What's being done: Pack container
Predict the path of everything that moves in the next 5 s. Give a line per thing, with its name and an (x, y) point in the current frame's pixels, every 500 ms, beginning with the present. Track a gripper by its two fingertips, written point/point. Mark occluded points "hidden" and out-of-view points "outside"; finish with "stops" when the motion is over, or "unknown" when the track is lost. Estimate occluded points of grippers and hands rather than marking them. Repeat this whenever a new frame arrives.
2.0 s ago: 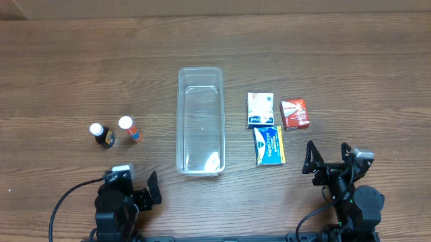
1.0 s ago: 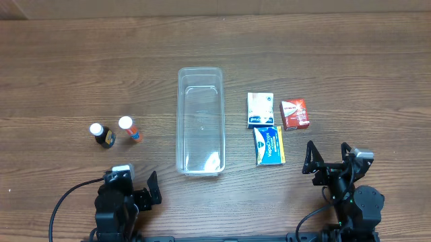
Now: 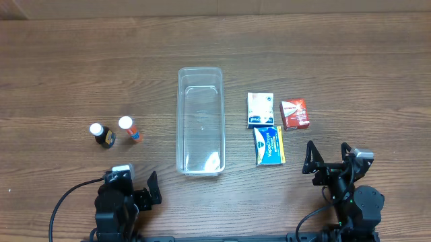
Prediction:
white and blue plaster box: (261, 110) (261, 110) (261, 110) (261, 110) (261, 110) (243, 116) (221, 122) (198, 129) (195, 132) stops
blue and yellow VapoDrops box: (269, 145) (269, 145) (269, 145) (269, 145) (269, 145) (269, 145) (269, 145) (269, 145) (272, 146) (235, 98) (204, 97)
right gripper: (310, 141)/(344, 143) (310, 141)/(344, 142) (309, 138)/(342, 136) (305, 100)/(301, 77) (258, 104)/(278, 100) (245, 104)/(273, 105) (243, 100)/(272, 101) (241, 96)/(270, 96) (255, 135)/(284, 136) (223, 100)/(250, 99) (191, 96)/(218, 94)

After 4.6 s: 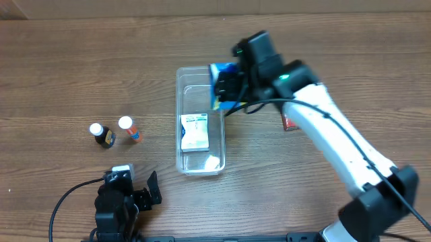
blue and yellow VapoDrops box: (226, 86) (199, 100) stops
red medicine box: (295, 114) (295, 114) (295, 114) (295, 114) (281, 101) (214, 98) (192, 98) stops
left gripper: (121, 171)/(155, 171) (121, 171)/(155, 171) (121, 171)/(155, 171) (121, 171)/(155, 171) (121, 171)/(155, 171) (121, 171)/(155, 171) (112, 172)/(145, 170) (109, 158)/(143, 152) (80, 129)/(110, 120) (91, 134)/(108, 128) (80, 106)/(95, 101)
right gripper: (214, 89)/(241, 87) (185, 98)/(212, 96) (228, 90)/(257, 90) (271, 82)/(302, 85) (269, 98)/(294, 98) (202, 99)/(227, 98) (306, 56)/(330, 82) (350, 49)/(373, 82) stops

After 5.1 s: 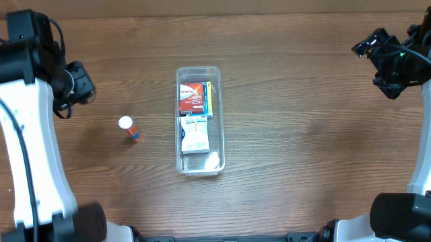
orange tube with white cap: (131, 129) (131, 129) (131, 129) hidden (131, 129) (145, 122) (159, 115) hidden hidden (220, 143) (220, 143)
left gripper: (77, 98)/(91, 93) (200, 118)/(213, 125) (209, 128)/(222, 134) (174, 113)/(201, 101) (131, 128)/(151, 123) (137, 122)/(153, 120) (161, 117)/(173, 117) (206, 135)/(218, 140) (170, 127)/(188, 126) (114, 112)/(138, 104) (94, 110)/(122, 98)

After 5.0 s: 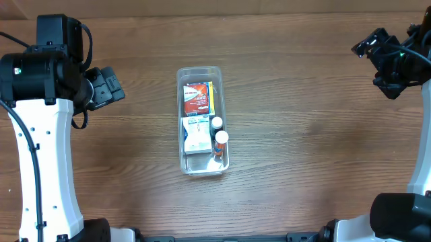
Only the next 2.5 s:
left gripper: (94, 109)/(122, 97) (94, 120)/(129, 114) (110, 145)/(146, 143) (120, 156)/(154, 155) stops
right gripper: (353, 50)/(376, 83) (353, 50)/(376, 83) (353, 50)/(376, 83) (353, 50)/(376, 83) (383, 61)/(380, 90) (347, 112)/(361, 128)

